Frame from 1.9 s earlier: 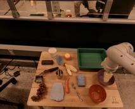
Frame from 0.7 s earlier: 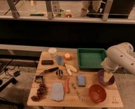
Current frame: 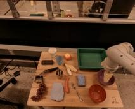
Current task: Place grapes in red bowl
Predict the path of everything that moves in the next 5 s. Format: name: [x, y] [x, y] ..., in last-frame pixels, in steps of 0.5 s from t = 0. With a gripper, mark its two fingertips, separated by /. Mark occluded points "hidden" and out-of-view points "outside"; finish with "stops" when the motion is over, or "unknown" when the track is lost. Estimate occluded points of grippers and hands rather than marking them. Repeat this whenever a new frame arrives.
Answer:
robot's right gripper: [105, 80]/[101, 64] [105, 80]/[101, 64] [105, 80]/[101, 64] [105, 80]/[101, 64] [105, 80]/[101, 65] [99, 82]/[94, 66] [90, 86]/[83, 69] [89, 86]/[82, 70] [87, 88]/[79, 72] [73, 93]/[63, 77] [63, 96]/[51, 81]

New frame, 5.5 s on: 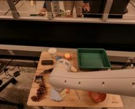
robot's right gripper: [63, 96]/[51, 81] [54, 95]/[43, 81] [49, 94]/[37, 82] [49, 94]/[37, 82] [45, 96]/[32, 86] [40, 96]/[26, 89] [43, 94]/[29, 87] [44, 94]/[31, 87] [45, 94]/[32, 87] [46, 94]/[34, 87] [45, 93]/[36, 89]

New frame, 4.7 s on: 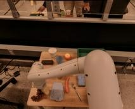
bunch of purple grapes: [40, 93] [39, 93] [39, 93] [39, 93] [39, 91] [38, 88] [46, 86] [54, 83] [57, 82] [58, 81] [66, 81]
robot's right gripper: [46, 94]/[34, 87] [43, 92]/[38, 90] [41, 91]/[39, 91] [41, 91]/[39, 90] [40, 89]/[38, 88] [38, 86]/[36, 85] [45, 83]/[43, 81] [54, 81]/[52, 79] [59, 80]/[57, 78] [58, 80]/[57, 78] [66, 79]/[65, 77]

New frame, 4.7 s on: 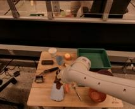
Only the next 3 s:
bunch of purple grapes: [58, 81] [70, 80] [82, 82] [90, 84] [93, 86] [95, 88] [96, 88]
robot's right gripper: [60, 80]/[58, 78] [73, 78]/[72, 76] [85, 80]/[84, 77] [93, 83]/[92, 81] [97, 84]/[97, 82] [99, 86]/[99, 84] [99, 86]/[99, 84]

